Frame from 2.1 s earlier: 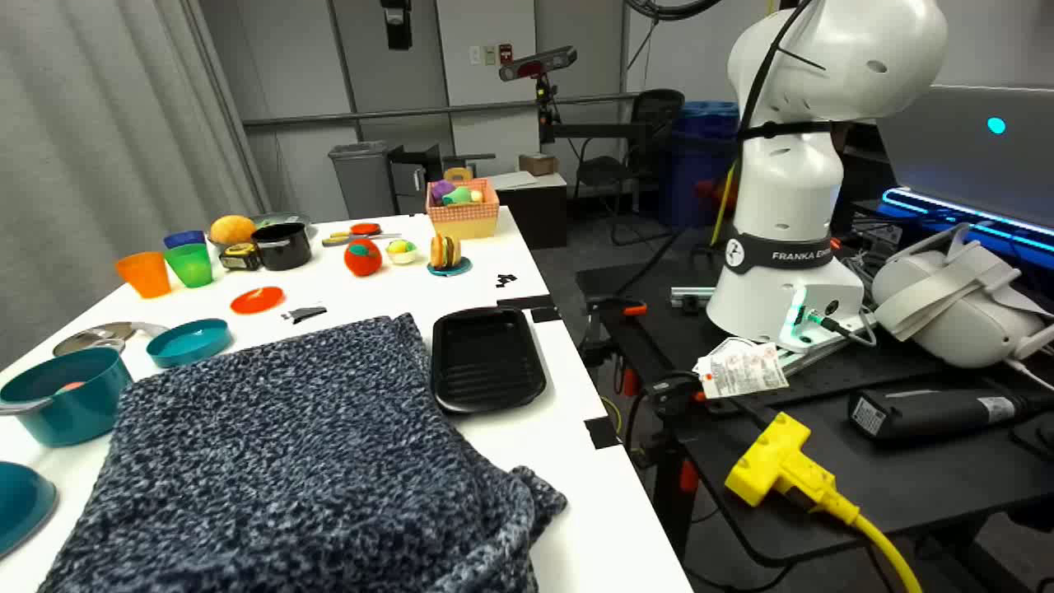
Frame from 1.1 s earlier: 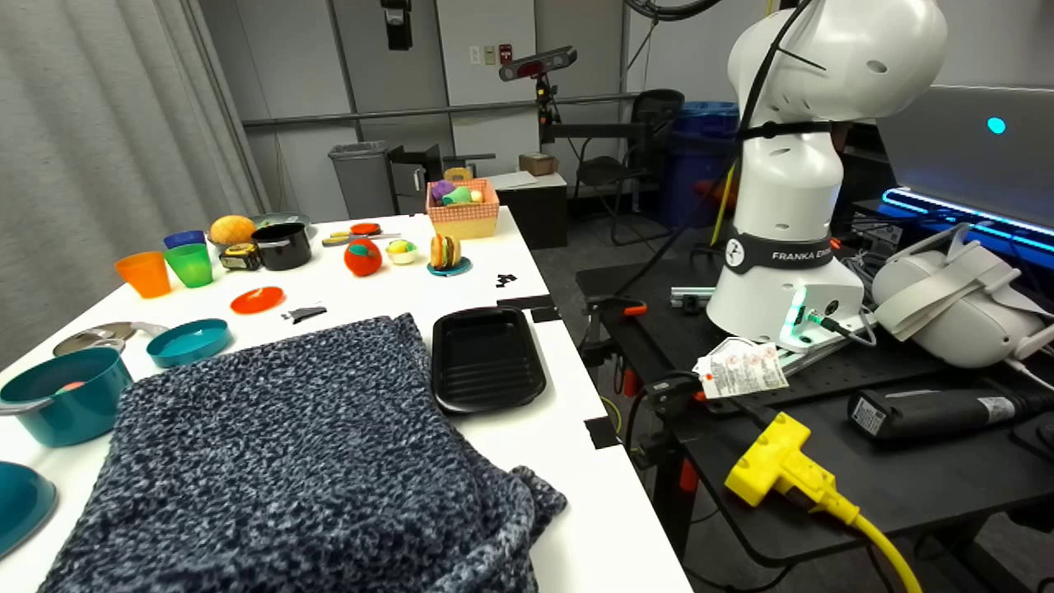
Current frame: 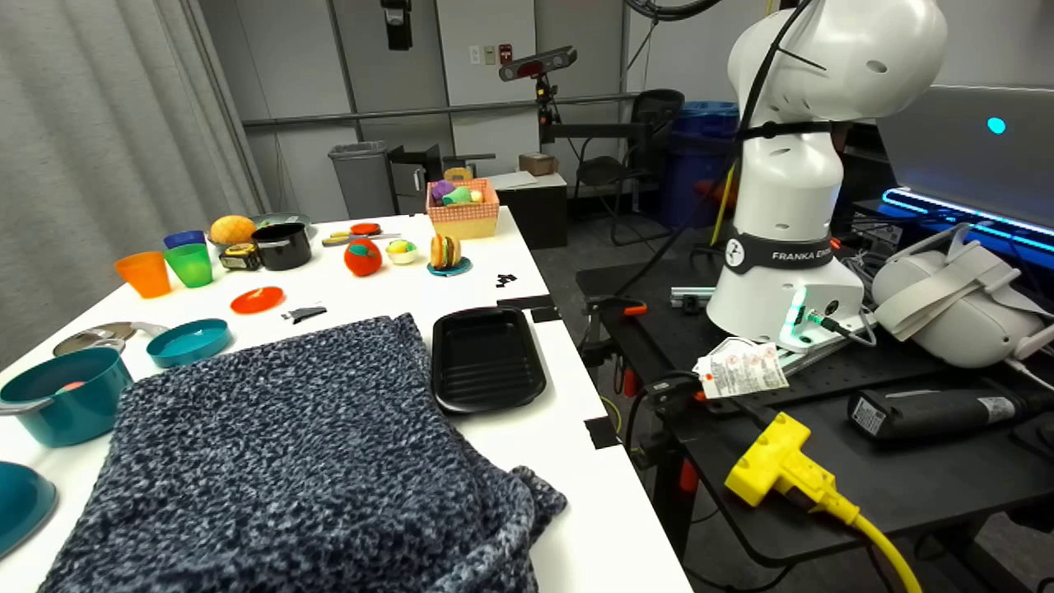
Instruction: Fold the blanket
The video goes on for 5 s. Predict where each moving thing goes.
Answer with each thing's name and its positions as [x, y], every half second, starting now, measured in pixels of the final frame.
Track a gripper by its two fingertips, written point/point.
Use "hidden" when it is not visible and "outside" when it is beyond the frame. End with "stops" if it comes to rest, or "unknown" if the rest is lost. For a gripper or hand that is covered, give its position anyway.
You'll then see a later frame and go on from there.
gripper: [404, 44]/[399, 49] [404, 46]/[401, 51] [408, 53]/[409, 56] [408, 54]/[410, 57] [402, 56]/[414, 58] [396, 61]/[410, 58] [329, 19]/[333, 6] [329, 24]/[333, 12] [357, 122]/[376, 117] [389, 217]/[419, 220] [383, 226]/[417, 230]

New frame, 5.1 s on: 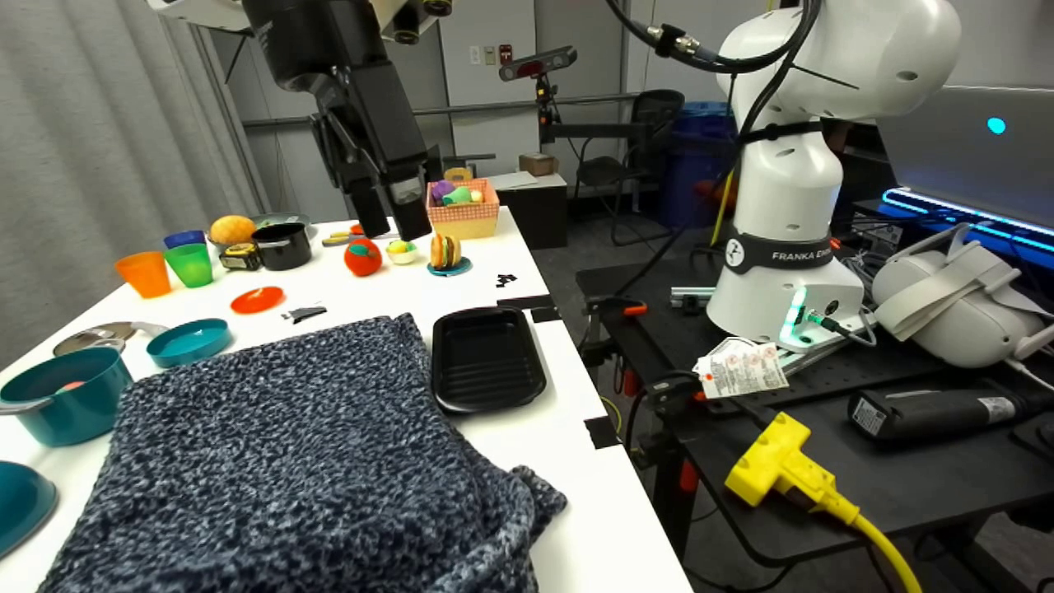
dark blue speckled blanket: [301, 478] [301, 478] [301, 478] [301, 478] [301, 478] [301, 478] [301, 478] [301, 478] [301, 478] [301, 477] [276, 465]
gripper: [380, 232]/[415, 237] [352, 333]/[430, 359] [304, 436]/[390, 499] [303, 437]/[390, 501] [294, 502]/outside outside outside outside outside outside [48, 492]/[47, 497]

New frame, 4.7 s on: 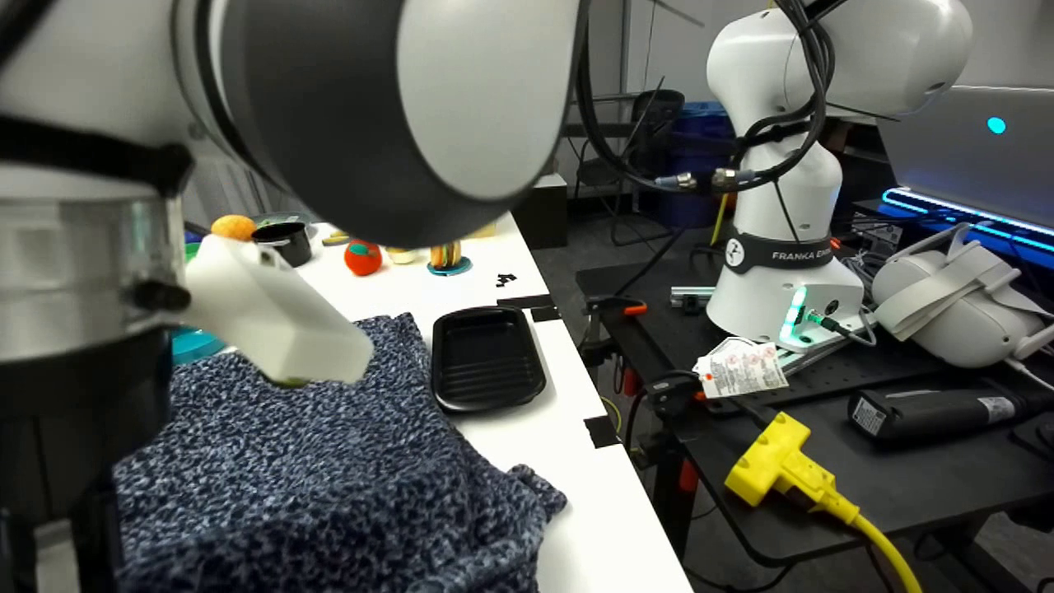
dark blue speckled blanket: [301, 476] [253, 456] [263, 449] [277, 452] [283, 461] stops
gripper: outside [58, 336]/[57, 340] [127, 195]/[128, 197] [154, 186]/[160, 210] [125, 182]/[134, 237] [183, 314]/[192, 384] [312, 483]/[368, 586] [432, 591]/outside outside outside outside

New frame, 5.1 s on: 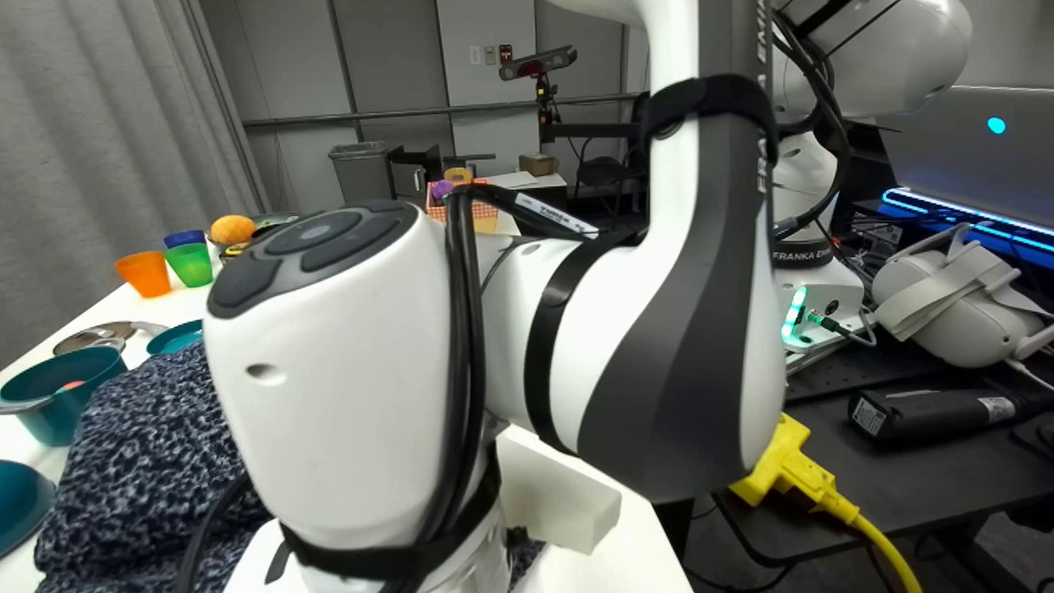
dark blue speckled blanket: [283, 461] [277, 461] [178, 432] [201, 419] [220, 424] [227, 441] stops
gripper: outside outside [143, 334]/[142, 339] [255, 203]/[253, 206] [323, 213]/[309, 234] [333, 205]/[306, 241] [307, 211]/[282, 244] [284, 230]/[276, 262] [291, 246]/[315, 270] [285, 229]/[319, 249] [281, 231]/[316, 249]

